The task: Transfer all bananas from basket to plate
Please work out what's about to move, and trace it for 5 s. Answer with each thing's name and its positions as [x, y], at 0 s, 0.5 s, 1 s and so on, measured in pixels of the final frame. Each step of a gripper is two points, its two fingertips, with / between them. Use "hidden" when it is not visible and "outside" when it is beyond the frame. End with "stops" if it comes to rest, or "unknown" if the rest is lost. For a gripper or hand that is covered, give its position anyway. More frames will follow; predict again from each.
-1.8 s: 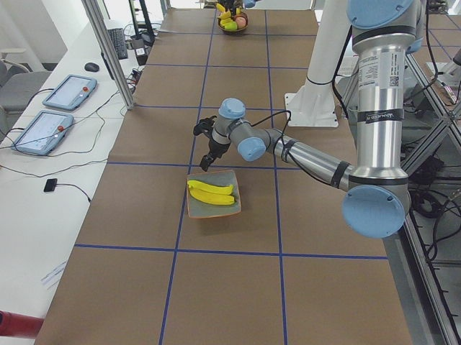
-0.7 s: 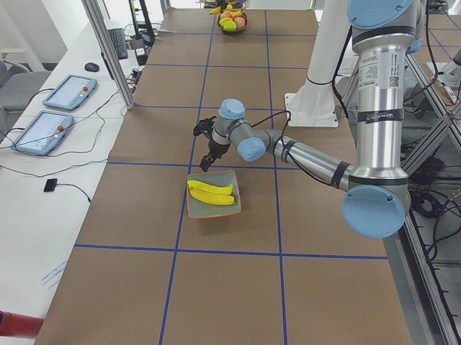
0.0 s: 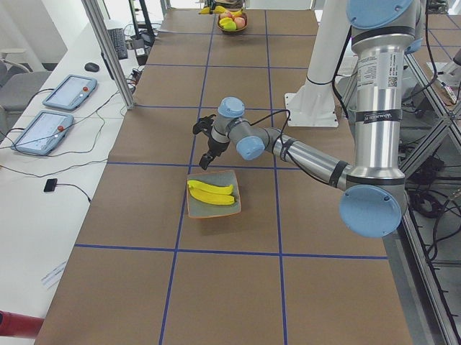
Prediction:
yellow banana: [211, 10] [209, 27] [206, 45] [208, 54] [212, 56] [216, 58] [218, 57] [220, 55] [222, 59] [223, 72] [223, 91]
robot's left gripper: [203, 166]/[216, 154] [199, 152]/[211, 139] [199, 115]/[208, 100] [211, 84]/[218, 66] [223, 74]/[230, 56] [226, 71]/[232, 53] [226, 71]/[232, 53] [227, 69]/[233, 56] [233, 66]/[236, 58] [233, 75]/[236, 67] [234, 99]/[236, 91]
robot's right gripper: [206, 19]/[204, 15] [198, 41]/[197, 38] [199, 50]/[201, 49] [199, 56]/[204, 56] [201, 56]/[207, 56] [206, 57]/[212, 57] [213, 58]/[218, 58] [215, 56]/[220, 55] [214, 52]/[222, 51] [212, 42]/[220, 41] [208, 41]/[214, 36]

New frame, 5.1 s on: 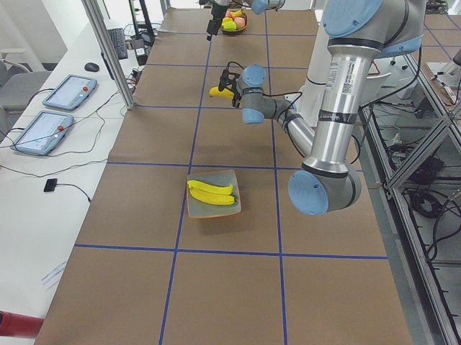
yellow banana: [223, 93] [222, 122] [220, 146] [215, 163] [211, 176] [210, 183] stops
robot's left gripper: [233, 101]/[236, 93] [229, 130]/[231, 122] [227, 156]/[230, 148] [221, 175]/[224, 167] [216, 183]/[219, 175] [215, 185]/[219, 173] [214, 184]/[221, 168] [215, 164]/[223, 147] [211, 159]/[219, 141] stops
robot's right gripper: [208, 40]/[214, 36] [208, 31]/[210, 23] [209, 19]/[208, 10] [210, 13]/[209, 5] [210, 13]/[209, 5] [210, 13]/[209, 4] [210, 13]/[209, 4] [213, 9]/[211, 0] [222, 3]/outside outside [217, 0]/outside

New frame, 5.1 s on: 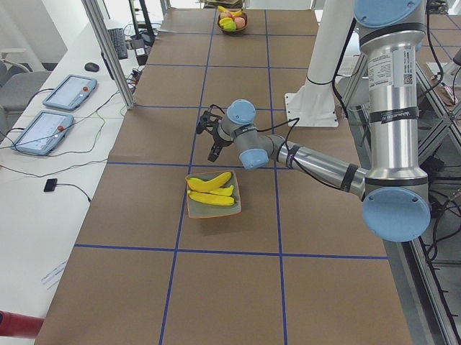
yellow banana: [230, 12] [230, 12] [230, 12] [230, 12] [230, 12] [230, 12] [230, 12] [231, 12] [231, 9] [229, 2] hidden
robot's right gripper: [217, 0]/outside [219, 4]/outside [217, 6]/outside [218, 8]/[219, 3] [217, 12]/[219, 6] [217, 11]/[219, 5] [217, 12]/[219, 7] [218, 12]/[219, 9] [219, 10]/[219, 7] outside outside

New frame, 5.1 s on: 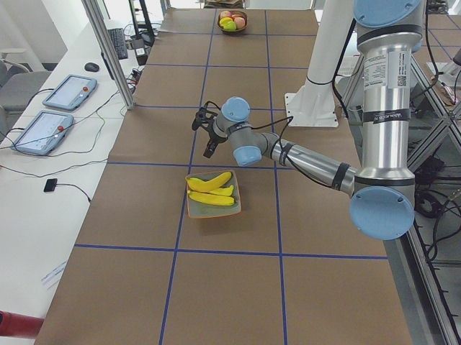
yellow banana: hidden hidden [192, 14] [198, 22] [206, 31] [213, 40] [219, 42] [225, 44] [230, 45] [234, 47] [233, 48]
robot's left gripper: [206, 154]/[214, 136] [205, 151]/[214, 134] [201, 134]/[209, 116] [204, 101]/[208, 81] [212, 79]/[214, 59] [218, 69]/[220, 49] [219, 65]/[221, 45] [223, 64]/[225, 45] [226, 63]/[228, 44] [230, 59]/[232, 49] [230, 60]/[232, 51]
robot's right gripper: outside outside outside [184, 10]/[188, 12] [196, 22]/[200, 23] [202, 34]/[206, 35] [206, 41]/[210, 42] [209, 42]/[212, 43] [211, 42]/[214, 43] [212, 44]/[215, 45] [211, 40]/[215, 42]

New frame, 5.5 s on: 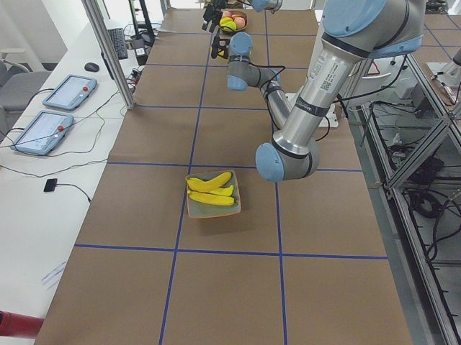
yellow banana: [231, 49] [220, 68] [208, 110] [202, 140] [198, 166] [194, 190] [198, 192] [201, 193] [205, 195] [210, 198] [214, 201]
robot's left gripper: [230, 64]/[231, 55] [221, 84]/[223, 75] [210, 121]/[213, 113] [200, 152]/[206, 147] [187, 176]/[195, 174] [182, 188]/[191, 187] [185, 187]/[193, 185] [191, 187]/[200, 185] [193, 187]/[204, 185] [191, 188]/[206, 184] [192, 186]/[207, 182]
robot's right gripper: [203, 31]/[209, 33] [197, 26]/[202, 23] [199, 17]/[201, 11] [201, 13]/[203, 6] stops

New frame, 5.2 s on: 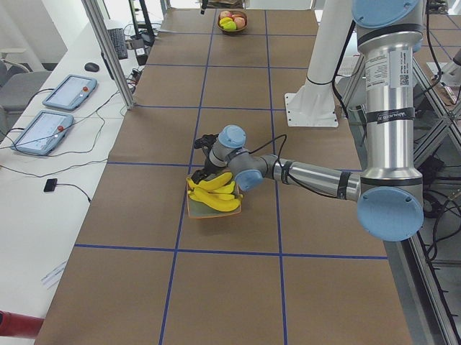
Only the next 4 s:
robot's left gripper: [196, 183]/[213, 175] [199, 188]/[211, 170] [192, 211]/[202, 189] [202, 238]/[210, 213] [209, 260]/[215, 233] [214, 267]/[220, 240] [217, 270]/[223, 243] [217, 270]/[223, 243] [219, 273]/[225, 245]
robot's right gripper: [201, 14]/[203, 7] [201, 13]/[203, 6] [210, 5]/outside outside outside outside outside outside [225, 0]/outside

